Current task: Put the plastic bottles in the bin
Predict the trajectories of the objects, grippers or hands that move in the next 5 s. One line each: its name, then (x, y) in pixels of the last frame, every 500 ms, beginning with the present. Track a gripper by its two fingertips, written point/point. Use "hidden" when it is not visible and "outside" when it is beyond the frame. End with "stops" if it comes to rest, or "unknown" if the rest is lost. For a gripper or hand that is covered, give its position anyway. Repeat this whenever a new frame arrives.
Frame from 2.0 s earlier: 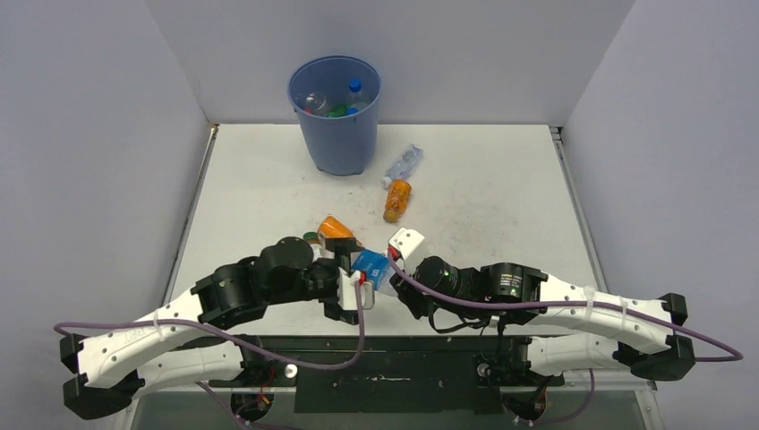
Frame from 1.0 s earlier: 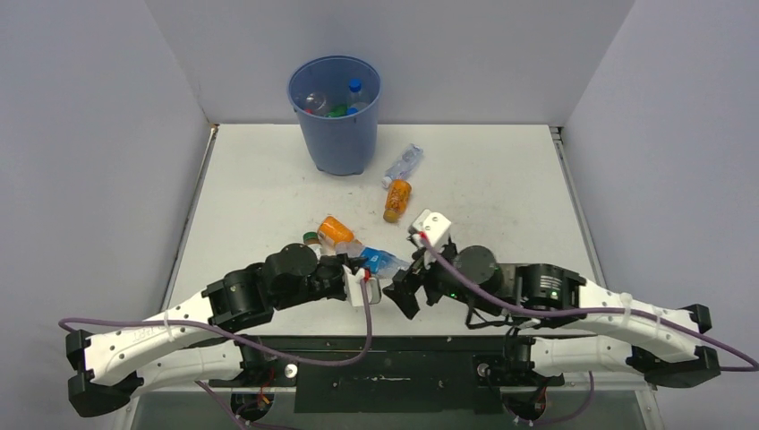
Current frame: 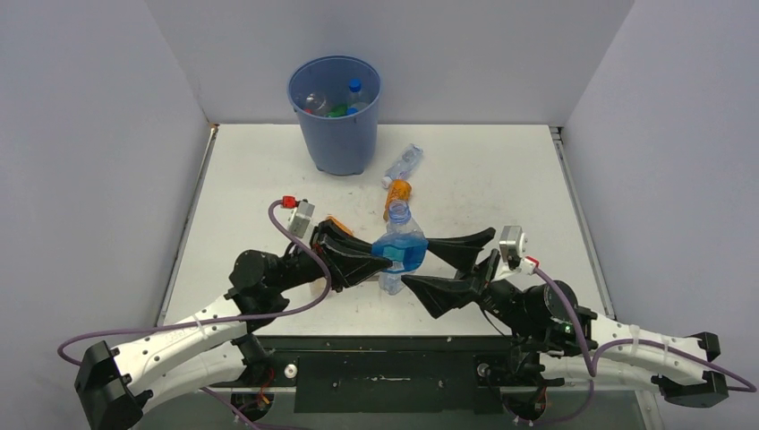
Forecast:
clear bottle with blue label: (400, 248) (401, 251) (401, 253) (402, 256) (403, 260) (378, 202) (338, 107) (328, 73) (322, 81) (329, 93) (330, 89)
robot's left gripper: (391, 253)/(391, 258) (388, 258)/(387, 263) (378, 240)/(372, 279) (359, 191)/(374, 216) (402, 213)/(413, 229) (403, 208)/(408, 215) (295, 54)/(305, 54) (302, 40)/(312, 39) (309, 63)/(319, 62) (320, 68)/(330, 69) (321, 64)/(332, 65)
robot's right gripper: (401, 274)/(419, 240) (393, 265)/(403, 248) (391, 267)/(393, 263) (402, 269)/(404, 266) (403, 272)/(406, 268) (392, 289)/(416, 258) (407, 287)/(433, 263) (403, 297)/(429, 281) stops

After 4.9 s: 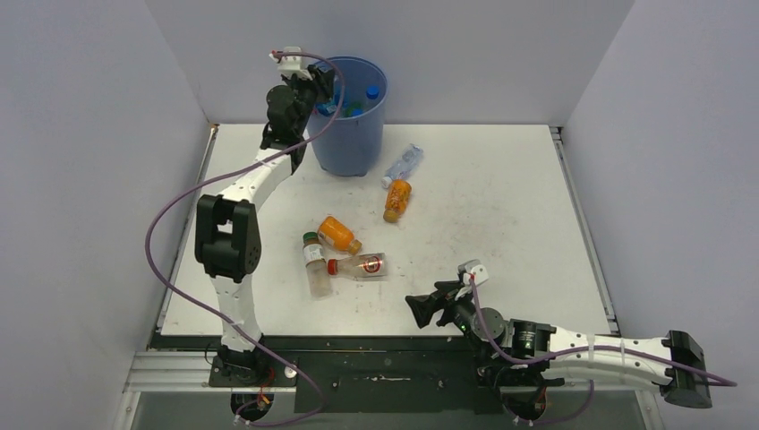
clear bottle with blue label: (331, 93) (333, 83) (342, 96) (345, 101) stops
orange juice bottle: (397, 201) (397, 201) (397, 201) (397, 201) (397, 201) (397, 201) (397, 201) (397, 201) (405, 209) (417, 221) (425, 232)
robot's left gripper: (322, 68)/(332, 68) (320, 46)/(331, 47) (332, 66)/(342, 67) (322, 68)/(352, 71) (296, 29)/(341, 39) (275, 157)/(310, 151) (286, 220)/(318, 218) (288, 217)/(319, 217) (289, 220)/(320, 219) (292, 218)/(320, 218) (386, 254)/(397, 277)
robot's right gripper: (407, 296)/(435, 283) (408, 296)/(436, 284) (408, 299)/(436, 286) (407, 298)/(436, 286) (409, 280)/(442, 270) (424, 223)/(452, 230) (396, 210)/(423, 217) (384, 191)/(412, 196) (392, 198)/(412, 202) (410, 218)/(428, 221) (419, 228)/(427, 221)

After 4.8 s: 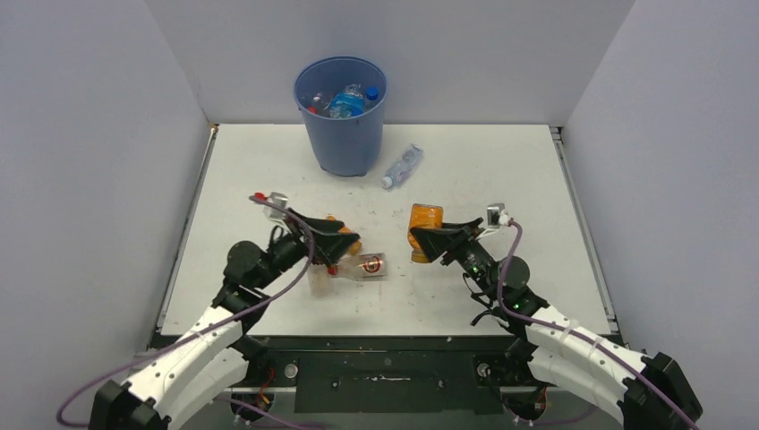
orange juice bottle: (425, 232) (427, 234) (428, 234) (425, 233) (394, 226) (378, 253) (382, 260) (377, 256) (386, 253) (429, 235) (428, 233)
robot's left gripper: (345, 223)/(359, 235) (405, 242)/(416, 271) (420, 245)/(427, 263) (424, 256)/(426, 266) (374, 229)/(382, 245) (360, 243)/(359, 254) (372, 243)/(367, 251) (373, 244)/(366, 251) (377, 233)/(364, 256) (362, 212)/(390, 254) (390, 187)/(406, 205)
robot's right gripper: (414, 226)/(425, 221) (419, 231)/(422, 222) (417, 234)/(419, 224) (415, 237)/(421, 219) (431, 233)/(451, 210) (411, 250)/(435, 228) (390, 266)/(410, 246) (385, 274)/(405, 255) (390, 272)/(403, 258) (424, 253)/(438, 234) (426, 250)/(440, 231)

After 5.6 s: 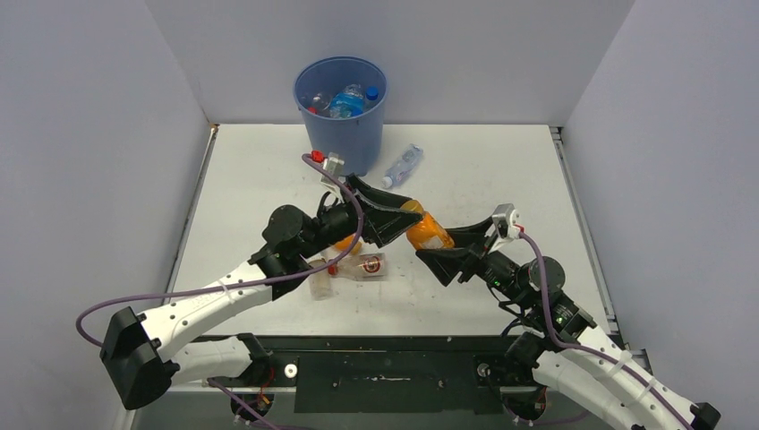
orange juice bottle: (427, 230) (425, 230) (381, 177) (326, 92) (321, 67) (324, 90) (317, 91) stops
robot's left gripper: (413, 200)/(421, 213) (419, 205)/(423, 212) (364, 157)/(373, 162) (295, 57)/(312, 58) (310, 52)/(325, 51) (310, 75)/(342, 72) (286, 53)/(325, 47) (258, 164)/(296, 159) (270, 216)/(302, 207) (274, 216)/(305, 208) (279, 217)/(310, 211)
robot's right gripper: (419, 248)/(433, 231) (415, 250)/(432, 229) (432, 250)/(452, 224) (444, 247)/(471, 239) (440, 247)/(470, 245) (443, 247)/(474, 247) (445, 241)/(476, 240) (404, 251)/(433, 245) (353, 264)/(382, 244) (350, 273)/(377, 251) (351, 290)/(379, 269)

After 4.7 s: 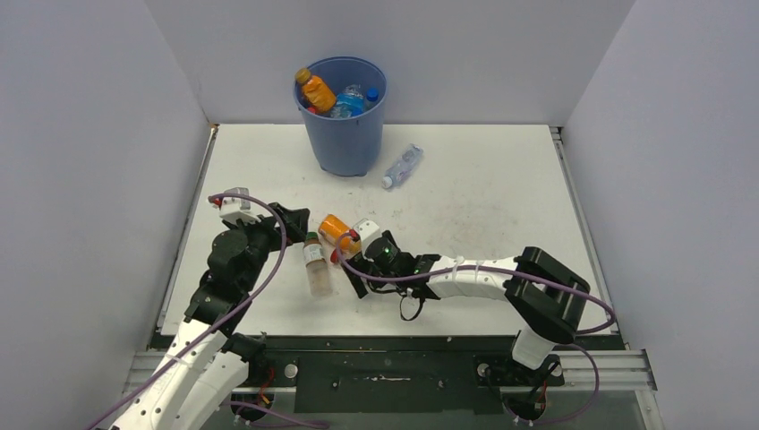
clear bottle with red cap and red label: (359, 266) (356, 265) (353, 264) (356, 261) (374, 249) (387, 263) (385, 264) (382, 265) (382, 266) (345, 141) (336, 75)
robot's left gripper: (275, 216)/(306, 209) (281, 217)/(312, 212) (281, 219)/(314, 216) (274, 219)/(307, 214) (273, 217)/(306, 213) (332, 215)/(348, 230) (365, 227)/(371, 249) (379, 229)/(383, 244) (383, 236)/(386, 246) (335, 109)/(348, 118) (323, 48)/(338, 49)
robot's right gripper: (353, 282)/(379, 261) (351, 287)/(379, 264) (354, 288)/(375, 267) (363, 288)/(377, 273) (378, 272)/(395, 257) (380, 286)/(391, 269) (377, 287)/(386, 269) (375, 289)/(385, 271) (373, 293)/(386, 268) (393, 261)/(418, 235) (406, 259)/(438, 247)

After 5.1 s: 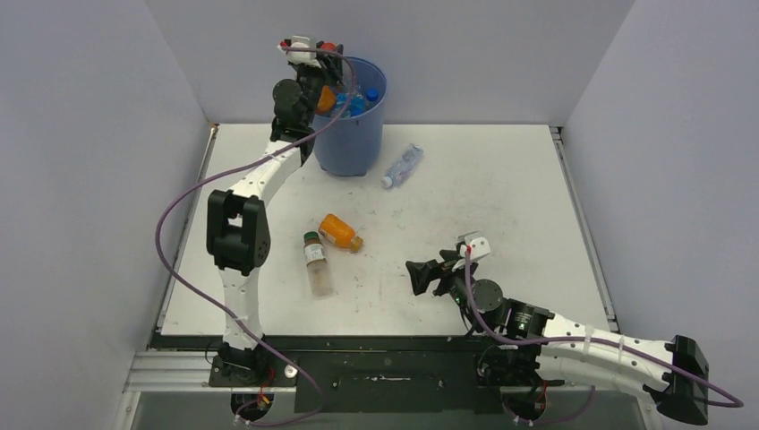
clear bottle with red cap and red label: (338, 68) (342, 70) (346, 74) (351, 80) (358, 85) (361, 89) stops
robot's left gripper: (325, 43)/(339, 45) (331, 50)/(345, 52) (338, 54)/(351, 55) (341, 66)/(355, 68) (345, 83)/(358, 86) (332, 84)/(364, 89) (288, 57)/(330, 60) (289, 209)/(322, 208) stops
robot's right gripper: (408, 262)/(440, 251) (421, 266)/(452, 261) (420, 268)/(452, 262) (420, 268)/(451, 262) (420, 268)/(451, 261) (420, 266)/(451, 259) (415, 244)/(450, 239) (383, 254)/(414, 244) (389, 196)/(417, 203) (393, 164)/(418, 178) (388, 164)/(413, 177)

